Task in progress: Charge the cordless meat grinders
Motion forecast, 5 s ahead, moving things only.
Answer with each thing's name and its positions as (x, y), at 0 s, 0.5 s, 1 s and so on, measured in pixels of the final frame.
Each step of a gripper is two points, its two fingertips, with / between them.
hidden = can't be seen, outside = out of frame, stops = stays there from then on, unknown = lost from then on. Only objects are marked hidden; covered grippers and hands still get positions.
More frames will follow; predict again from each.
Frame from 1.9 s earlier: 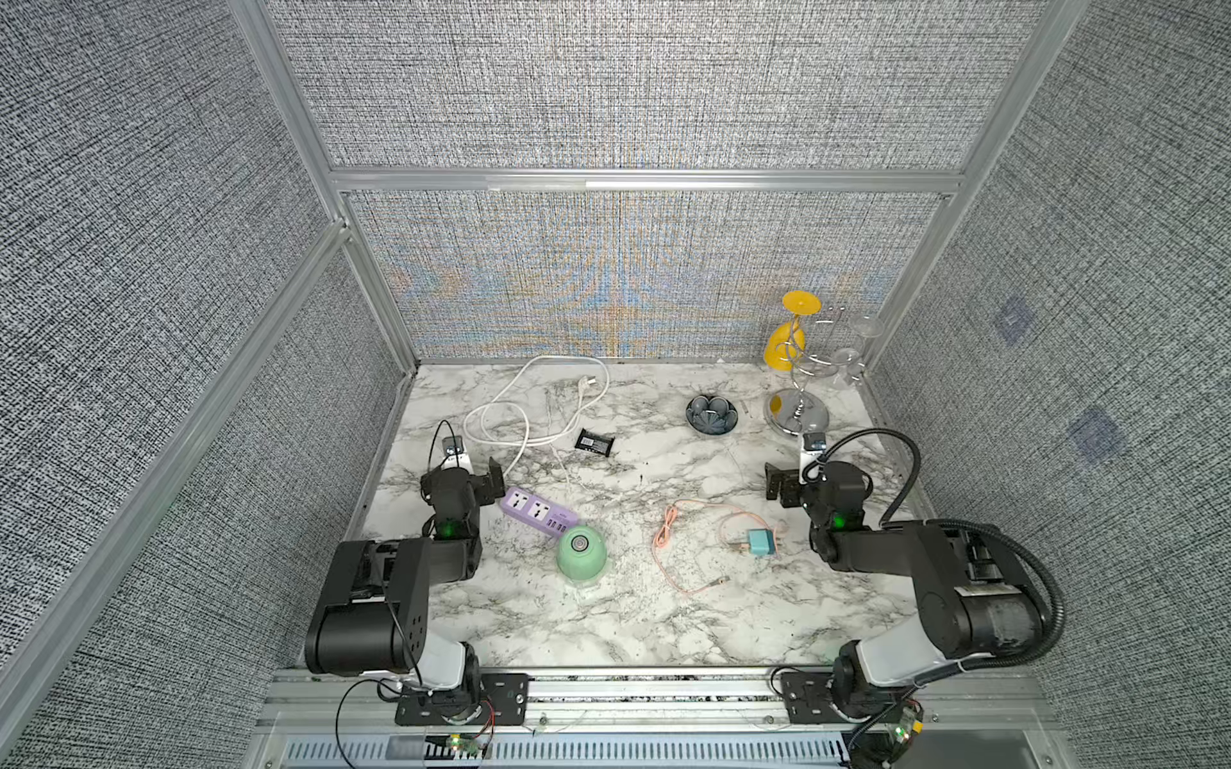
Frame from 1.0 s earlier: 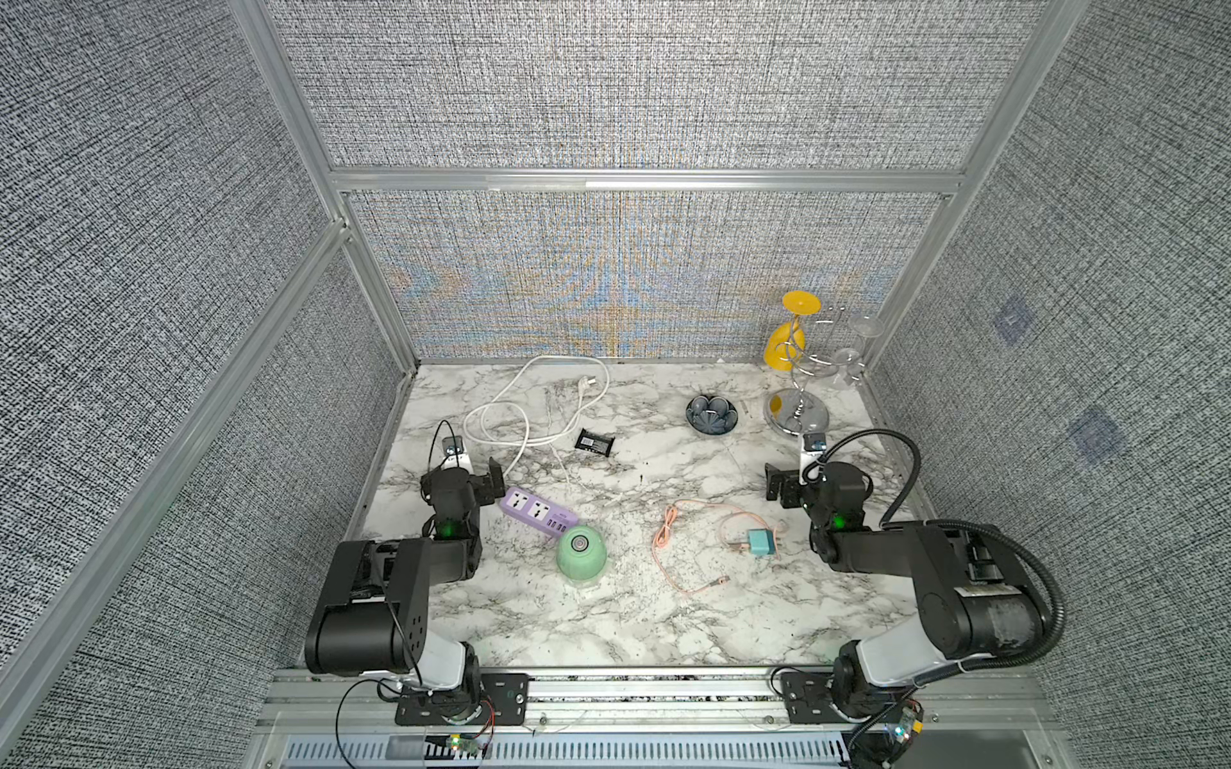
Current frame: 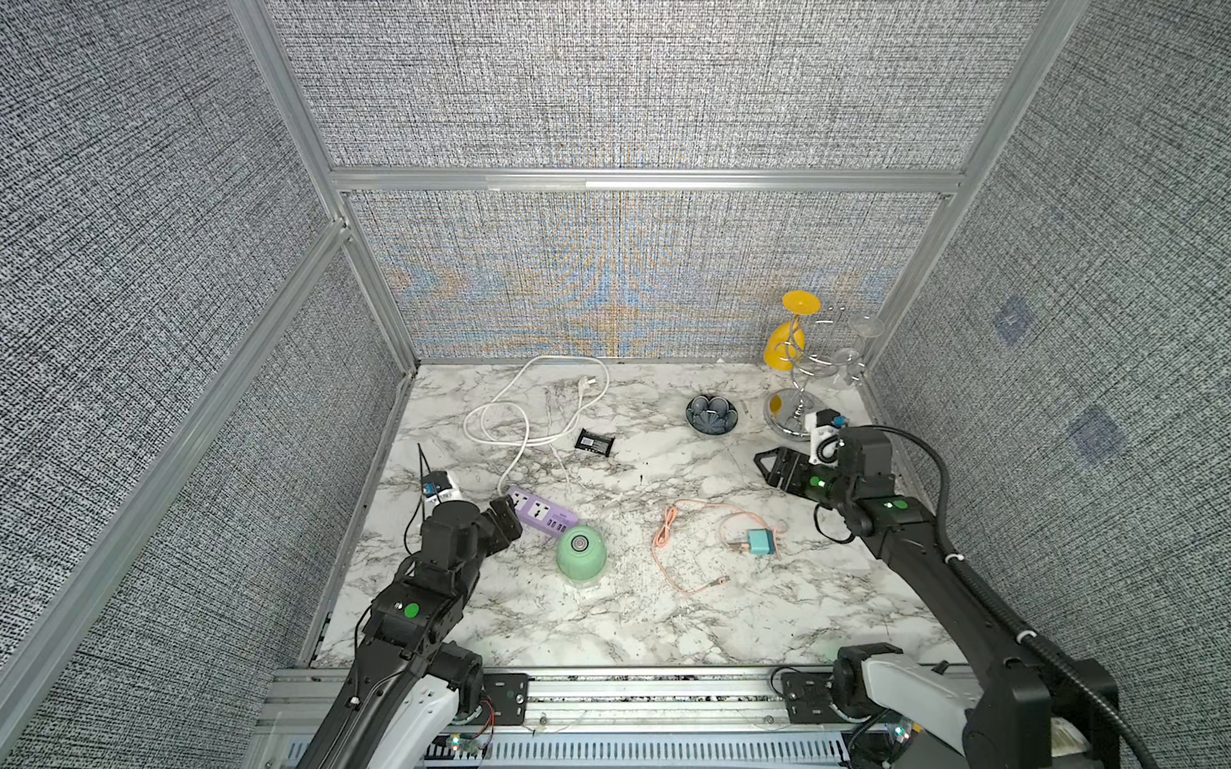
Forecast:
robot's left gripper: (468, 519)/(510, 499) (532, 595)/(576, 593) (558, 564)/(607, 576) (551, 542)/(602, 551) (558, 548)/(608, 557) (563, 539)/(614, 544) (554, 542)/(604, 544) (555, 543)/(605, 547) (550, 539)/(600, 545) stops
robot's right gripper: (756, 457)/(784, 467) (719, 511)/(752, 509) (720, 513)/(756, 511) (718, 513)/(754, 512) (707, 520)/(741, 518) (683, 528)/(715, 525) stops

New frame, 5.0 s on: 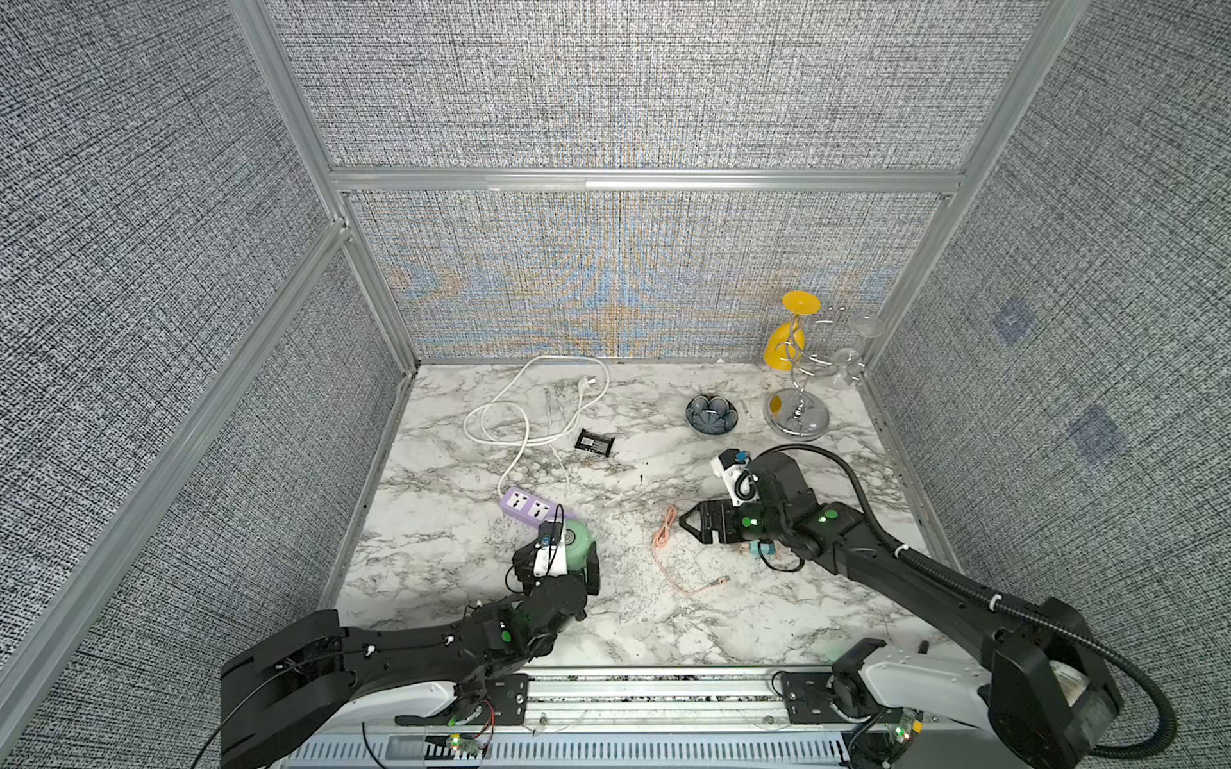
robot's left gripper: (542, 539)/(593, 544) (540, 540)/(590, 544) (544, 540)/(594, 547) (534, 542)/(585, 553) (546, 517)/(599, 534) (566, 515)/(618, 536) (556, 523)/(608, 542) stops
robot's right gripper: (680, 521)/(712, 519) (680, 522)/(713, 519) (687, 528)/(721, 524) (686, 568)/(721, 564) (683, 590)/(717, 584) (692, 615)/(712, 607) (686, 606)/(711, 593) (687, 609)/(711, 596) (695, 620)/(710, 611) stops

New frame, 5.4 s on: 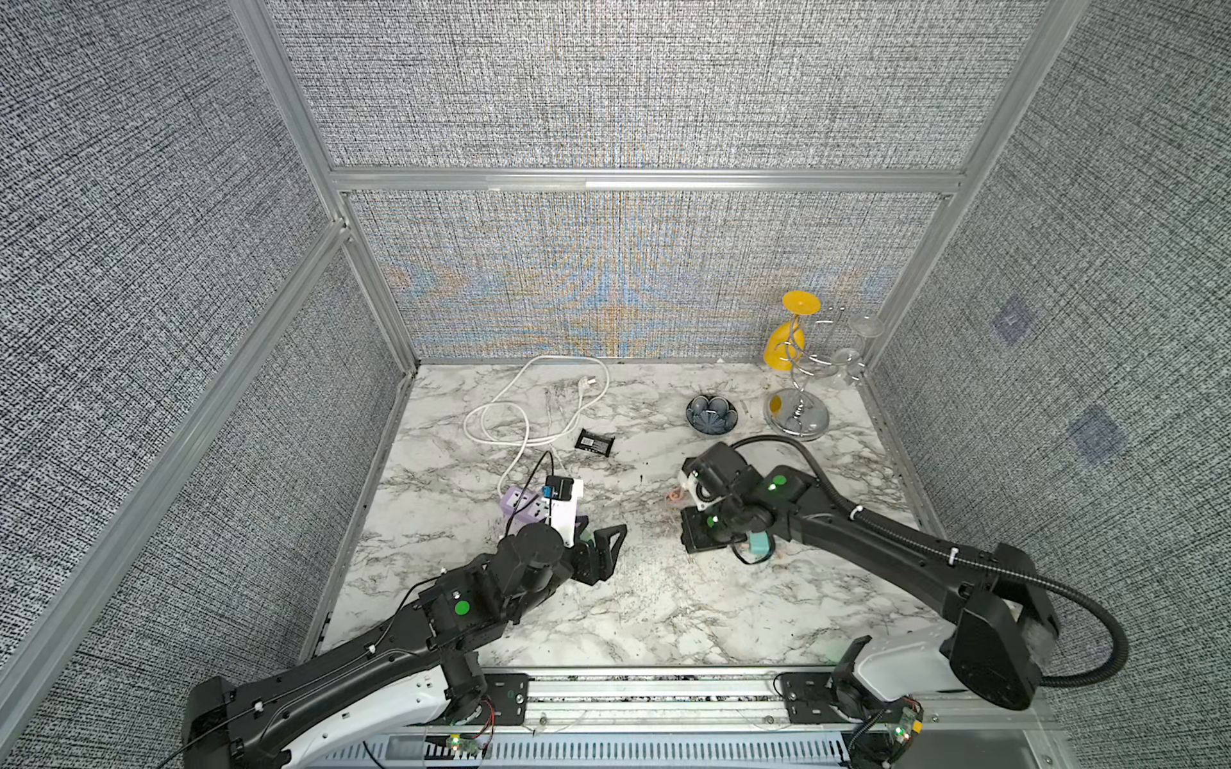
orange charging cable: (692, 511) (701, 504) (707, 498) (704, 496) (702, 496) (701, 496) (700, 496) (672, 491) (670, 503) (673, 518) (676, 528)
robot's left gripper: (589, 519)/(625, 528) (616, 505)/(642, 506) (621, 500)/(642, 499) (631, 488)/(646, 487) (633, 482)/(641, 481) (633, 479)/(636, 478) (634, 478)/(635, 477) (610, 476)/(611, 476) (637, 508)/(639, 508) (638, 525)/(640, 524) (641, 531)/(642, 531)
robot's right gripper: (683, 540)/(684, 540) (650, 488)/(650, 489) (646, 470)/(646, 470) (641, 464)/(642, 464) (638, 462)/(639, 463) (638, 463)/(639, 464) (638, 464)/(638, 464) (670, 463)/(703, 460) (683, 534)/(696, 511) (648, 527)/(655, 500) (653, 555)/(655, 523)

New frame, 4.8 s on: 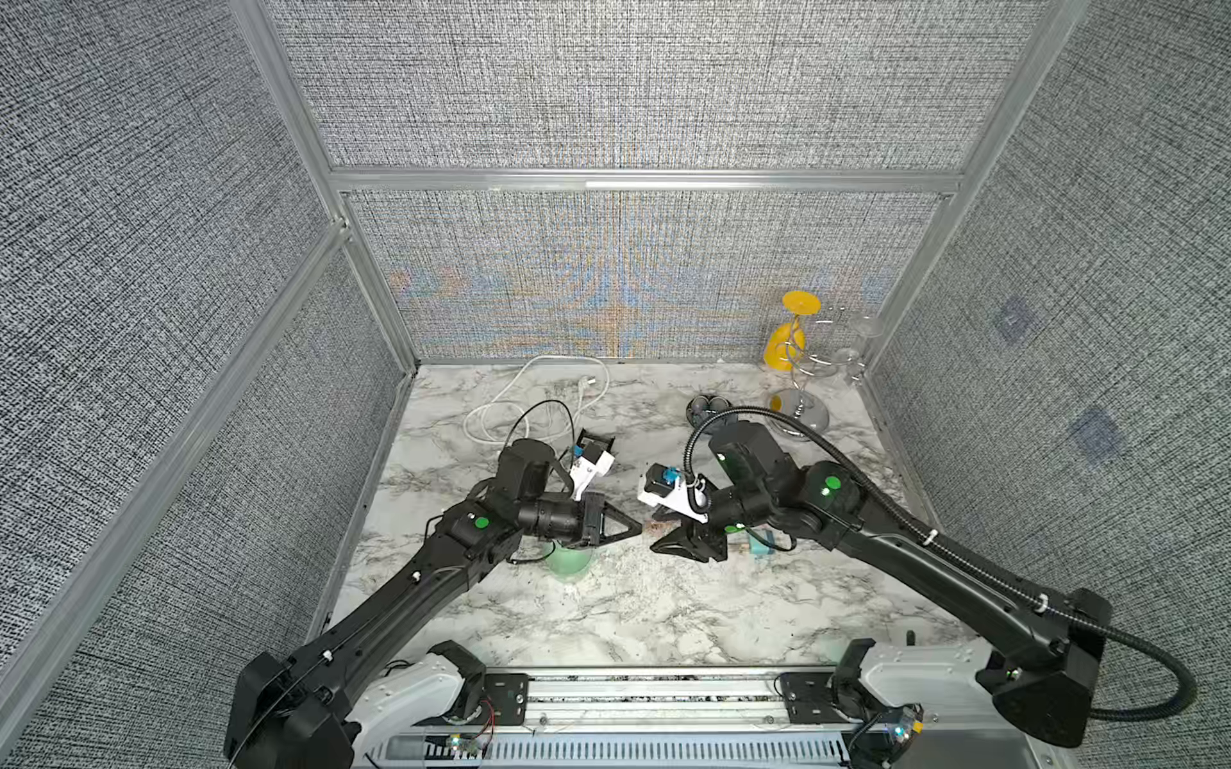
orange charging cable: (675, 527) (676, 531) (678, 534) (679, 538) (677, 542) (679, 552) (685, 558) stops
robot's left gripper: (639, 530)/(640, 529) (642, 535)/(643, 534) (642, 536)/(643, 536) (642, 537)/(643, 536) (626, 531)/(639, 525) (540, 521)/(575, 527) (535, 562)/(581, 569) (537, 555)/(585, 564) (543, 545)/(591, 557) stops
robot's right gripper: (652, 548)/(655, 519) (648, 545)/(649, 514) (651, 545)/(650, 526) (648, 539)/(648, 530) (652, 540)/(652, 538) stops

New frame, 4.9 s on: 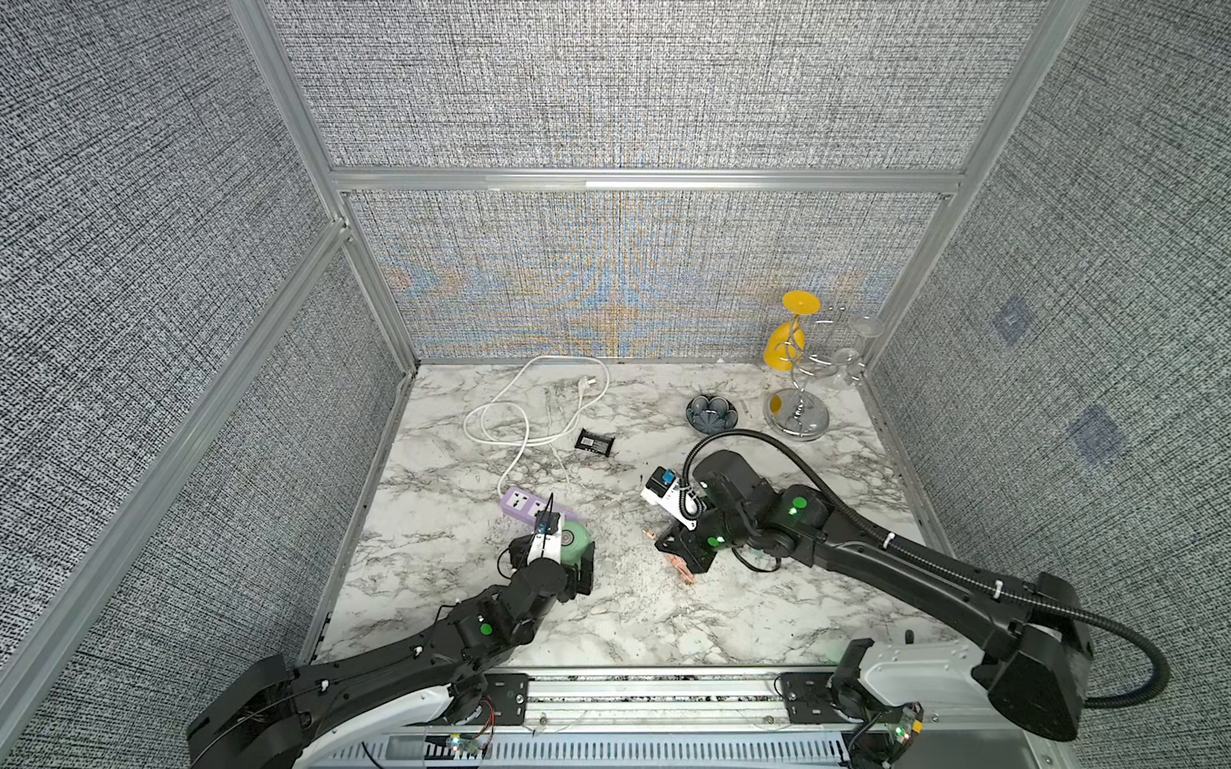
green cordless meat grinder: (567, 548) (567, 548) (567, 548) (584, 545) (600, 542) (614, 540) stops
robot's left gripper: (543, 534)/(592, 545) (541, 535)/(590, 546) (542, 532)/(590, 542) (553, 536)/(594, 551) (589, 522)/(625, 552) (601, 517)/(636, 549) stops

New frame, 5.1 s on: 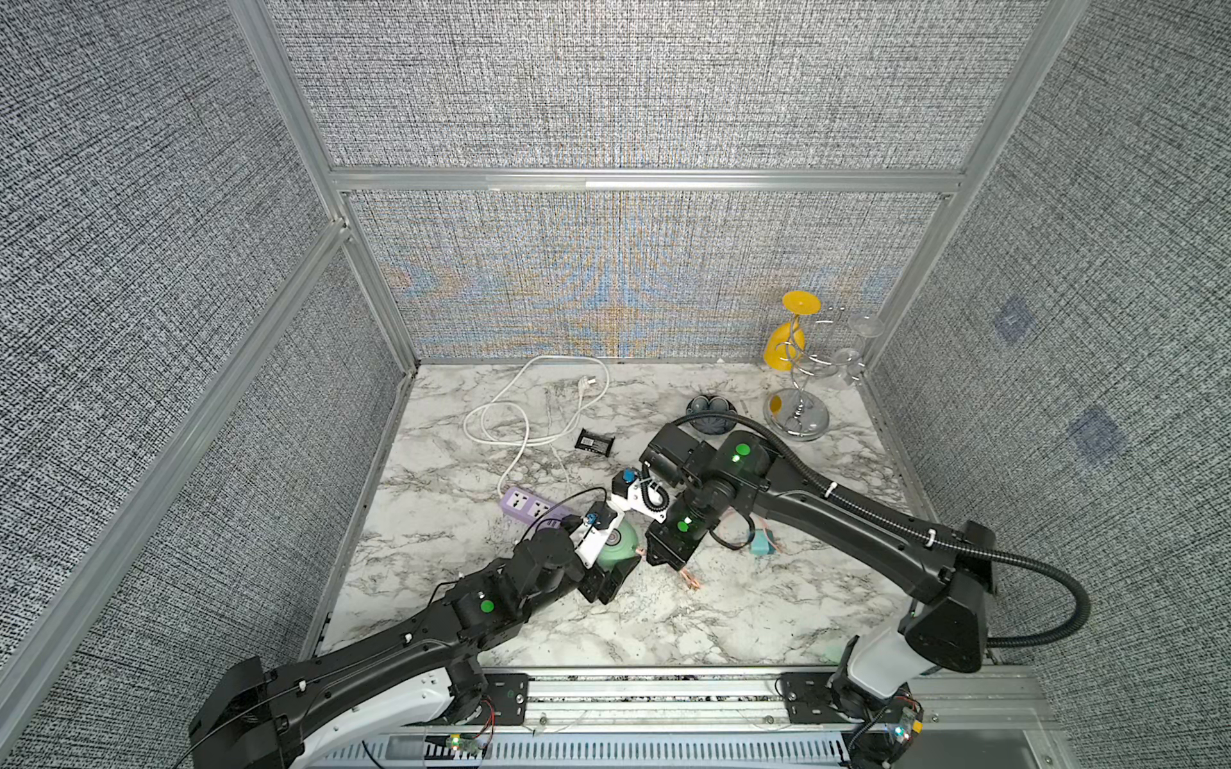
green cordless meat grinder: (615, 544) (615, 544) (615, 544) (615, 544) (614, 544) (613, 545) (611, 547) (607, 550) (600, 554) stops
robot's left gripper: (604, 523)/(637, 557) (607, 525)/(640, 559) (607, 524)/(640, 558) (606, 526)/(639, 561) (603, 527)/(636, 560) (601, 527)/(634, 561) (600, 527)/(634, 560) (596, 536)/(629, 567) (585, 540)/(621, 567) (571, 529)/(616, 556) (560, 521)/(609, 545)
robot's right gripper: (651, 561)/(652, 559) (653, 563)/(654, 561) (651, 559)/(652, 558) (650, 559)/(651, 558) (644, 559)/(645, 557) (640, 563)/(642, 562) (640, 559)/(642, 558) (632, 569)/(654, 546) (681, 532)/(708, 520) (694, 528)/(723, 523) (710, 532)/(742, 527)

